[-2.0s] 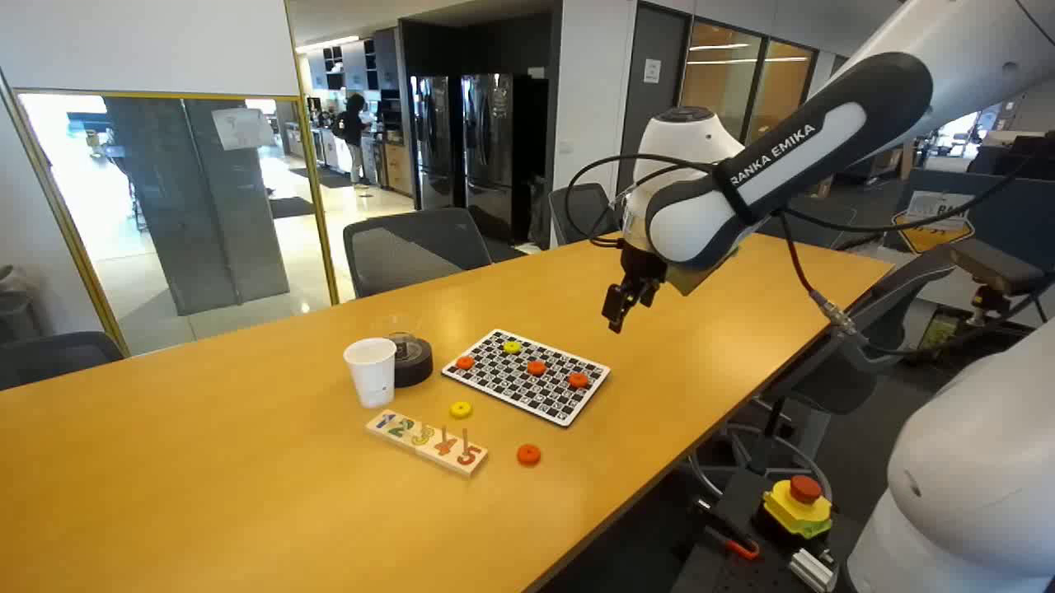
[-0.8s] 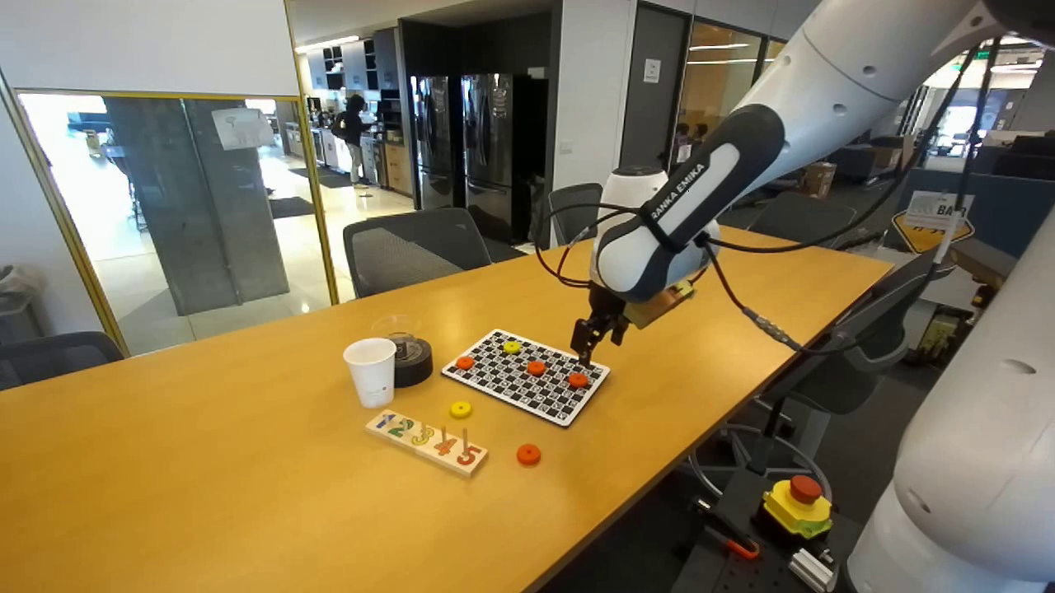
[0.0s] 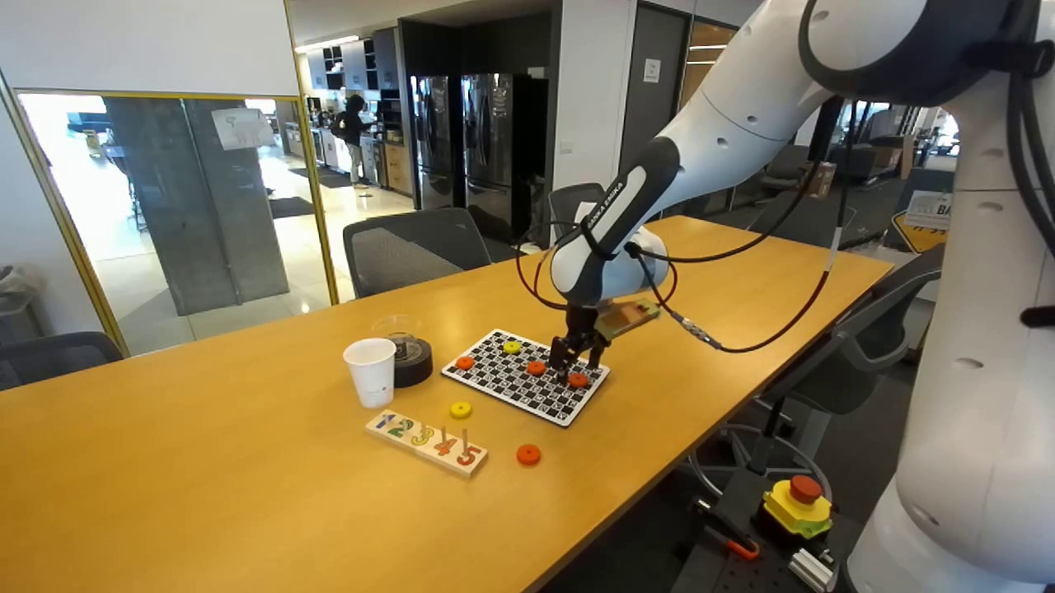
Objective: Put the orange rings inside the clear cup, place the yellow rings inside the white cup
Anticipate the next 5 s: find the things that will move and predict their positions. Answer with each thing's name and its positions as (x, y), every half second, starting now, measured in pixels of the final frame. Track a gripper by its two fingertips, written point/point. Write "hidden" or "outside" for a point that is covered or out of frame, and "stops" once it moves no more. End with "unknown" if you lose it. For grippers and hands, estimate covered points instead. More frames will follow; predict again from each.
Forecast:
orange ring: (579, 381) (579, 381) (579, 381) (576, 376) (536, 329) (479, 297) (434, 299) (403, 305) (401, 314) hidden hidden
gripper: (592, 368)/(563, 384) (591, 371)/(562, 387) (584, 377)/(568, 385) (581, 374)/(568, 381) (545, 320)/(531, 326) (479, 292)/(465, 298) (434, 296)/(422, 302) (405, 302)/(394, 308) (404, 314)/(394, 320) (407, 312)/(393, 320) (428, 294)/(406, 307)

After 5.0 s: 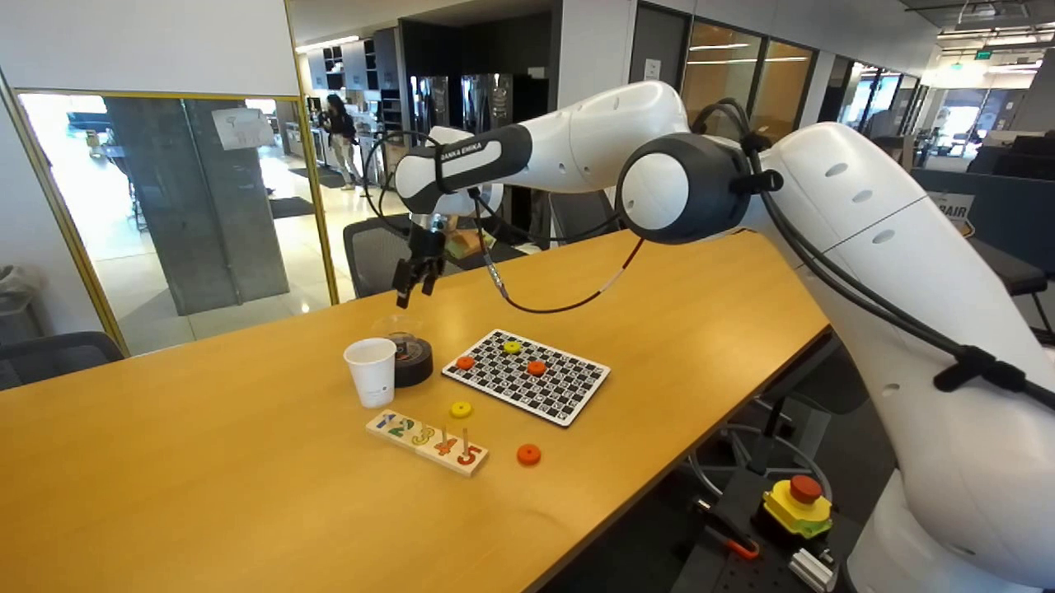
yellow ring: (511, 346) (511, 346) (511, 346) (511, 346) (511, 346) (510, 346) (507, 348) (481, 342) (440, 329) (399, 317) (376, 334)
gripper: (428, 294)/(406, 307) (480, 286)/(454, 302) (521, 324)/(492, 341) (534, 341)/(504, 355) (530, 339)/(499, 352) (523, 342)/(493, 354) (515, 349)/(501, 355) (507, 337)/(494, 342) (465, 297)/(451, 305) (407, 304)/(394, 315) (380, 330)/(369, 341)

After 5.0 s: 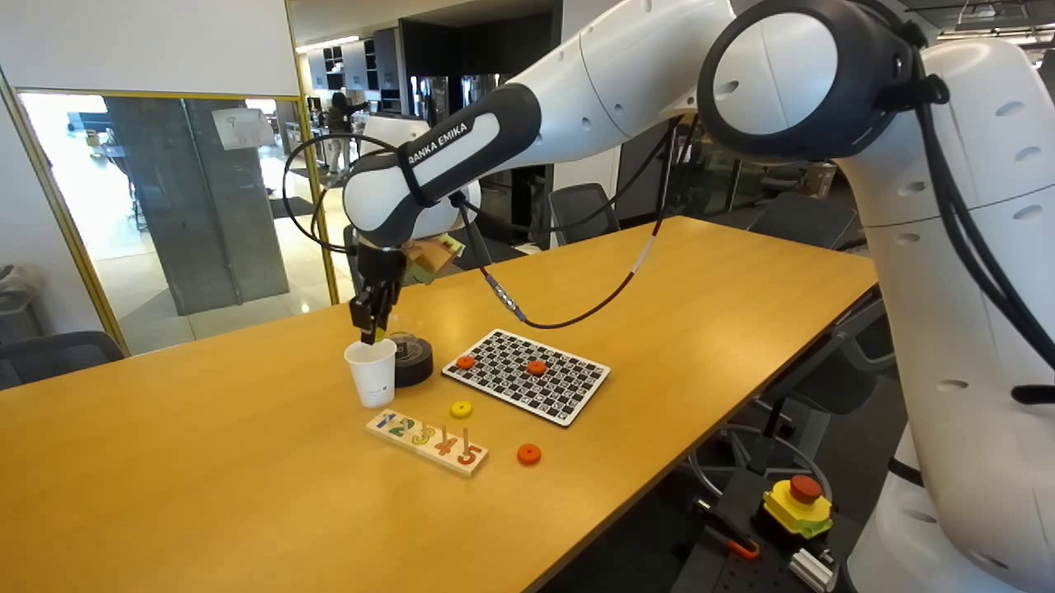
gripper: (380, 330)/(369, 341) (381, 341)/(372, 353) (378, 335)/(369, 346) (385, 325)/(368, 344) (423, 300)/(403, 324) (466, 314)/(447, 339) (481, 339)/(461, 364) (480, 344)/(459, 367) (476, 347)/(454, 370) (475, 350)/(454, 372) (470, 360)/(460, 370)

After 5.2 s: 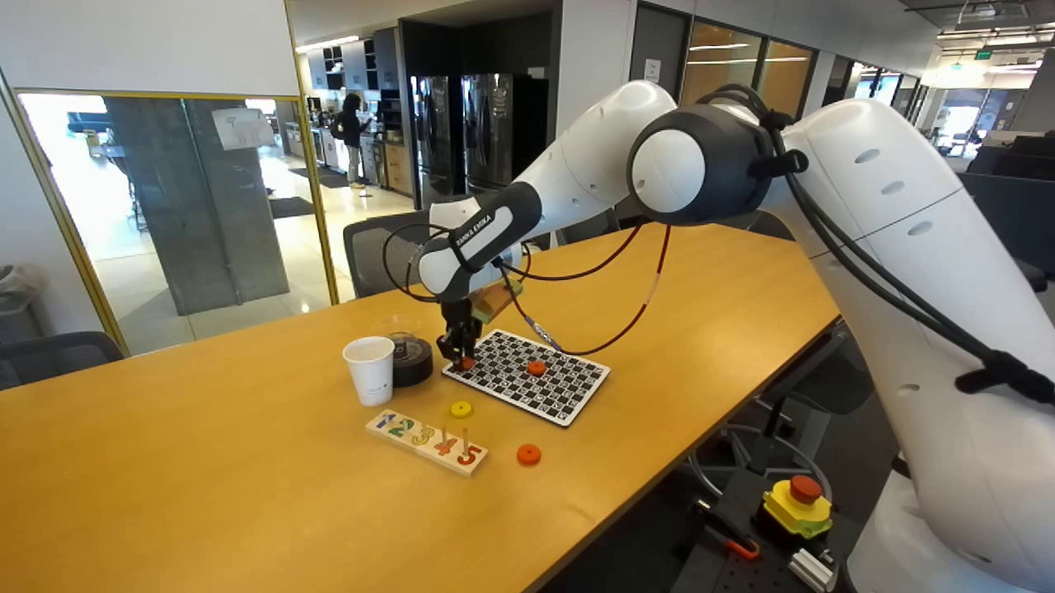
orange ring: (463, 362) (452, 324) (433, 312) (411, 314) (401, 342) hidden hidden hidden hidden hidden hidden
gripper: (470, 359)/(460, 369) (461, 325)/(450, 335) (433, 299)/(422, 308) (408, 308)/(398, 316) (410, 311)/(394, 323) (426, 303)/(403, 320) (458, 332)/(435, 352) (475, 372)/(451, 395) (481, 388)/(458, 413) stops

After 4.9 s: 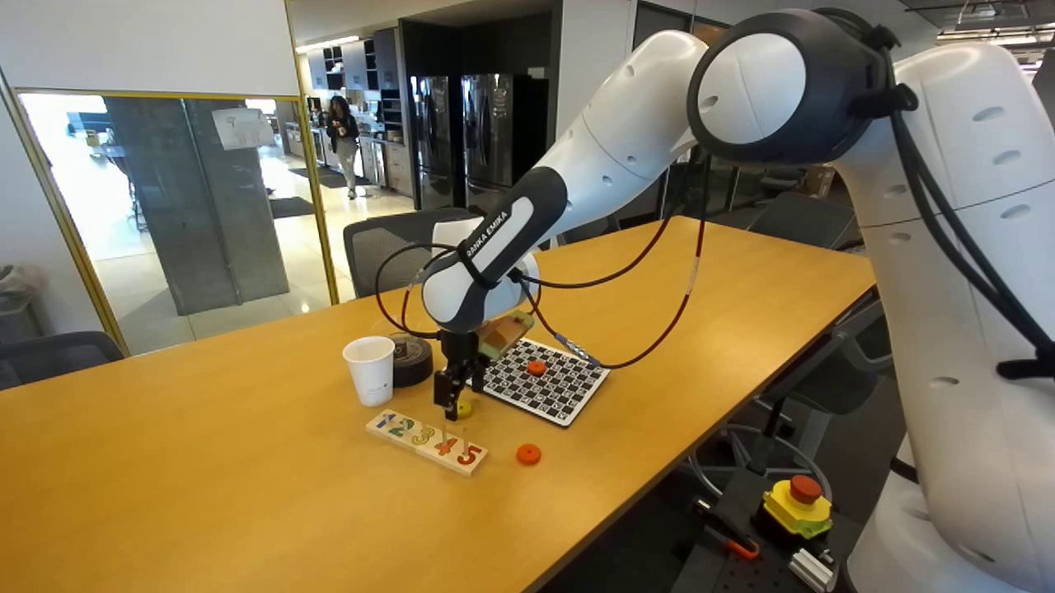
yellow ring: (460, 409) (463, 408) (459, 395) (434, 335) (394, 329) (373, 336) (374, 343) hidden hidden hidden hidden
gripper: (477, 393)/(453, 418) (471, 404)/(459, 418) (467, 393)/(456, 404) (441, 331)/(430, 342) (397, 323)/(386, 335) (375, 330)/(366, 343) (383, 337)/(371, 352) (415, 314)/(394, 336) (486, 312)/(457, 331) (526, 342)/(493, 358) (549, 359)/(514, 373)

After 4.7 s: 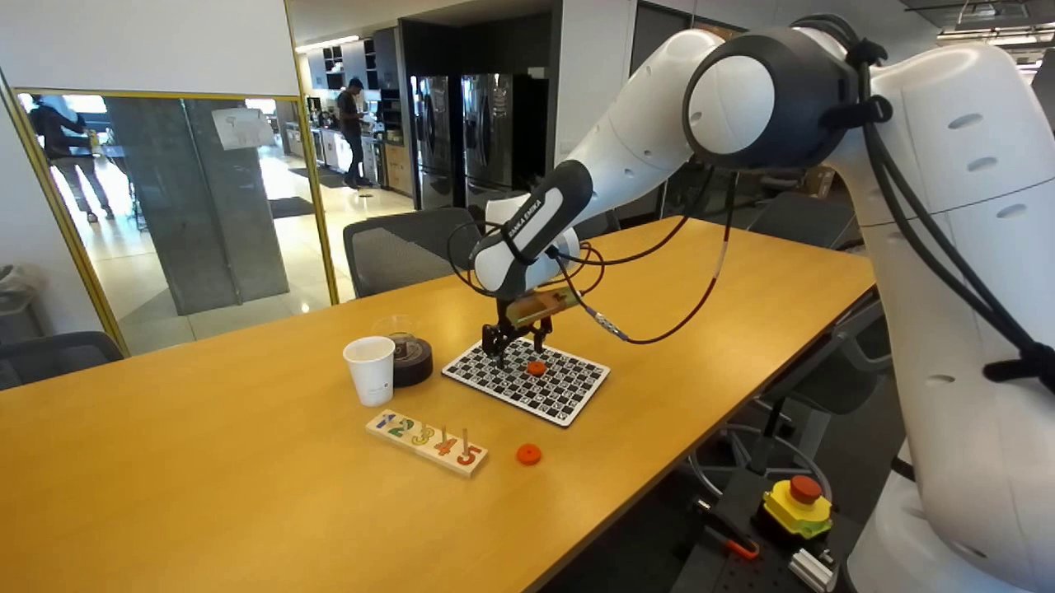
orange ring: (536, 367) (536, 367) (536, 367) (530, 363) (502, 343) (474, 323) (438, 308) (412, 310) (404, 315) (404, 322) (402, 349)
gripper: (537, 352)/(503, 368) (556, 363)/(519, 375) (553, 365)/(516, 376) (547, 366)/(522, 373) (541, 364)/(524, 368) (498, 327)/(482, 332) (447, 306)/(431, 312) (418, 307)/(403, 313) (412, 311)/(398, 318) (412, 316)/(396, 324) (419, 308)/(389, 322)

